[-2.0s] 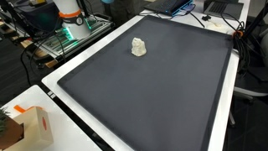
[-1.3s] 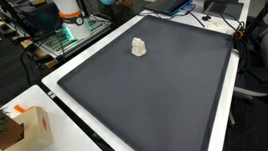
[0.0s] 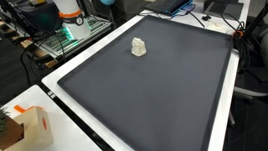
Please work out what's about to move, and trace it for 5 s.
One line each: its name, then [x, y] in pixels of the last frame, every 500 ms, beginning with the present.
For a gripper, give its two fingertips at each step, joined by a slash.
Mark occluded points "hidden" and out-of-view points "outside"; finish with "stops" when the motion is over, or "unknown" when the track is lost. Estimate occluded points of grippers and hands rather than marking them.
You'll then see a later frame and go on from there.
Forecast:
blue scoop: [108, 1] [119, 1] [131, 1] [141, 7] [144, 21] [146, 29] [148, 28] [145, 21] [135, 9] [127, 14] [124, 28]
gripper: outside outside outside [129, 5]/outside [134, 22]/[136, 10] [136, 29]/[139, 18] [138, 27]/[142, 16] [136, 19]/[141, 8] [129, 5]/outside [123, 6]/outside [120, 16]/[128, 13]

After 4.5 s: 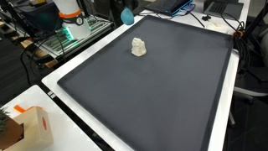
blue scoop: [127, 14] [123, 29] [126, 44] [124, 52] [121, 60] [121, 63] [123, 61] [126, 58] [129, 52] [132, 47] [133, 38]
gripper: [122, 7]/outside [120, 17]/[128, 14] [125, 30]/[133, 29] [126, 41]/[134, 42] [123, 48]/[131, 50] [121, 50]/[129, 52] [126, 47]/[132, 49] [129, 45]/[134, 48] [131, 42]/[135, 44] [134, 34]/[137, 36] [133, 23]/[136, 24]

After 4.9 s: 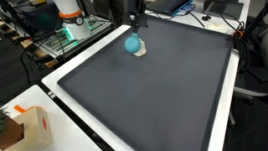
blue scoop: [133, 42] [133, 27] [130, 12] [130, 5] [131, 2] [131, 1] [132, 1] [134, 2] [135, 2] [135, 8] [134, 14]
gripper: [133, 26]/[137, 28] [131, 12]/[135, 11] outside outside outside outside outside outside outside [127, 3]/outside [126, 14]/[125, 1]

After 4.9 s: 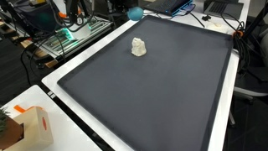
blue scoop: [134, 13] [135, 19] [136, 26] [136, 32] [136, 37] [138, 42] [141, 47] stops
gripper: [126, 12]/outside [127, 19]/[126, 6] [127, 29]/[127, 16] [125, 37]/[126, 25] [126, 41]/[126, 31] [128, 46]/[129, 36] [131, 52]/[134, 43] [131, 53]/[134, 45] [130, 55]/[133, 46] [130, 54]/[134, 46] [130, 52]/[133, 42]

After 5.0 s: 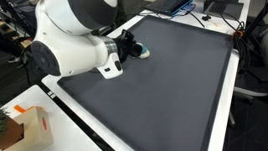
blue scoop: [139, 48] [142, 36] [143, 23] [143, 11] [138, 11] [136, 12] [137, 17] [137, 21] [134, 28] [127, 38] [119, 48]
gripper: [130, 52]/[133, 42] [130, 40]/[132, 29] [136, 18]/[139, 5] [134, 4]/outside [130, 0]/outside outside outside outside [131, 13]/[140, 12] [127, 25]/[137, 27] [121, 32]/[131, 36]

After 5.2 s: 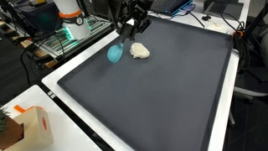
blue scoop: [116, 52] [116, 55] [116, 58] [116, 62] [121, 62] [129, 59] [136, 51] [140, 40] [141, 29] [143, 25] [144, 25]
gripper: [119, 35]/[129, 40] [117, 43]/[126, 49] [118, 48]/[126, 53] [120, 48]/[128, 53] [125, 48]/[131, 52] [132, 47]/[137, 48] [137, 39]/[140, 38] [140, 27]/[142, 25] [140, 14]/[140, 11] [141, 10]/[141, 8] [141, 11]/[141, 8]

